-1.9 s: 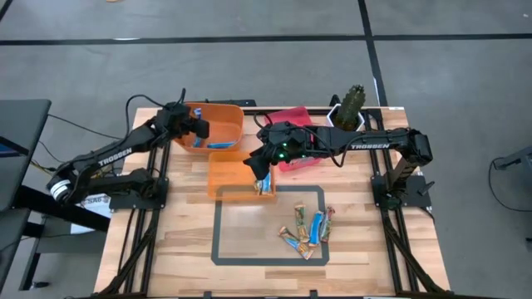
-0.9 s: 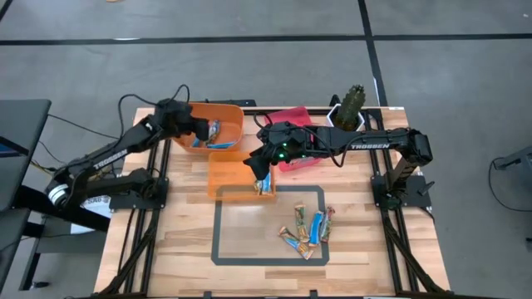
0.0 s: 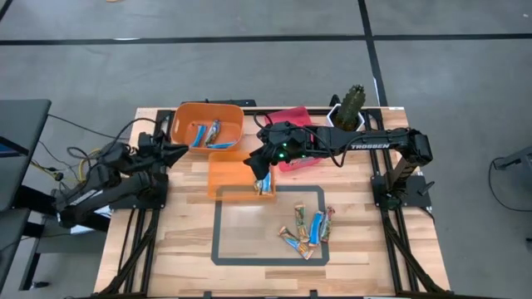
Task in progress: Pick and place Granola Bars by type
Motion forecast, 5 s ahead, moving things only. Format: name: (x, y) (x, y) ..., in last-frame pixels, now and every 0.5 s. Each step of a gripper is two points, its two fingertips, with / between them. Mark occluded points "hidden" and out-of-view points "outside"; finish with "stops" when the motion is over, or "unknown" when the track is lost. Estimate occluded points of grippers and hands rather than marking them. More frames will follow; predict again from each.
robot's left gripper: (189, 146)/(189, 148) (199, 152)/(199, 154) (204, 155)/(204, 157) (207, 167)/(208, 168) (208, 172)/(208, 174) (208, 177)/(208, 179) stops
robot's right gripper: (244, 162)/(250, 156) (246, 160)/(251, 155) (249, 163)/(254, 157) (249, 164)/(255, 159) (250, 164)/(255, 159) (250, 165)/(255, 160) (251, 186)/(255, 180) (286, 205)/(291, 196) (318, 215)/(325, 208) (326, 217)/(337, 214) (324, 220)/(335, 220)

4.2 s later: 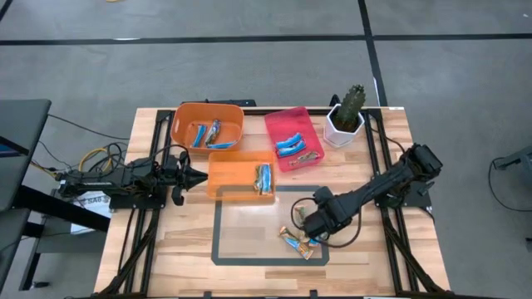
robot's right gripper: (325, 213)/(335, 208) (325, 221)/(336, 219) (326, 218)/(336, 219) (321, 218)/(331, 218) (324, 217)/(329, 217) (327, 218)/(328, 217) (323, 220)/(324, 219) (307, 212)/(308, 212) (294, 196)/(294, 195) (292, 176)/(292, 175) (293, 151)/(293, 150)

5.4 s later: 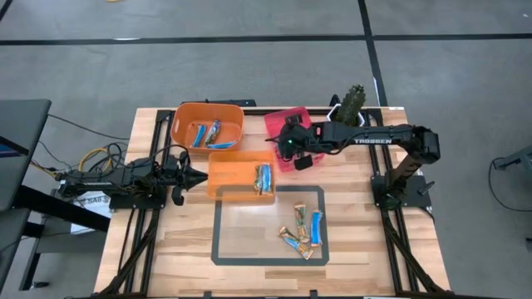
robot's right gripper: (287, 141)/(287, 140) (290, 148)/(290, 147) (292, 150)/(292, 149) (292, 151)/(291, 147) (293, 149)/(293, 144) (296, 154)/(297, 150) (296, 187)/(299, 184) (303, 208)/(306, 206) (317, 221)/(324, 218) (314, 233)/(326, 230) (309, 229)/(320, 226)

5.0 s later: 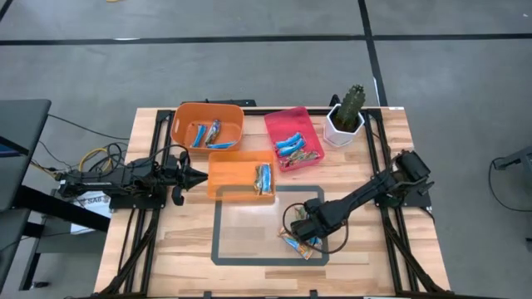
blue granola bar: (316, 228) (315, 228) (314, 228) (307, 220) (291, 202) (276, 184) (259, 173) (246, 175) (239, 180) stops
robot's right gripper: (309, 229)/(320, 226) (312, 228)/(317, 226) (312, 227)/(315, 226) (306, 225)/(309, 225) (288, 205)/(291, 204) (267, 186)/(270, 185) (254, 172)/(256, 171) (244, 174)/(247, 174) (249, 176)/(252, 177) (249, 176)/(251, 176) (249, 178)/(256, 176)

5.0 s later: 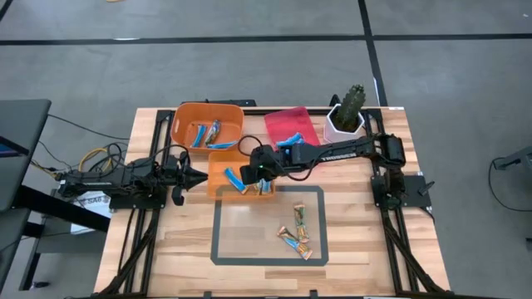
tan granola bar: (302, 223) (302, 223) (302, 223) (302, 223) (302, 223) (302, 223) (301, 224) (294, 222) (278, 210) (262, 198) (257, 190)
robot's right gripper: (249, 178)/(256, 176) (271, 185)/(283, 181) (289, 205)/(302, 201) (294, 224)/(307, 220) (295, 222)/(307, 219) (296, 222)/(304, 220) (299, 221)/(301, 221) (292, 222)/(292, 222) (265, 207)/(265, 207) (256, 192)/(256, 192) (254, 186)/(254, 186)

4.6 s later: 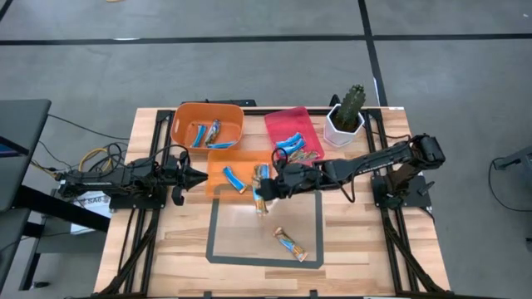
tan granola bar: (258, 196) (257, 188) (255, 181) (254, 173) (253, 173) (254, 174) (253, 175) (250, 175) stops
robot's right gripper: (256, 192)/(256, 192) (252, 183)/(252, 183) (242, 170)/(242, 170) (248, 164)/(248, 164) (249, 163)/(249, 163) (249, 168)/(249, 168) (249, 167)/(249, 167) (247, 167)/(251, 167) (246, 172)/(250, 172) (240, 182)/(243, 181) (264, 212)/(269, 205)

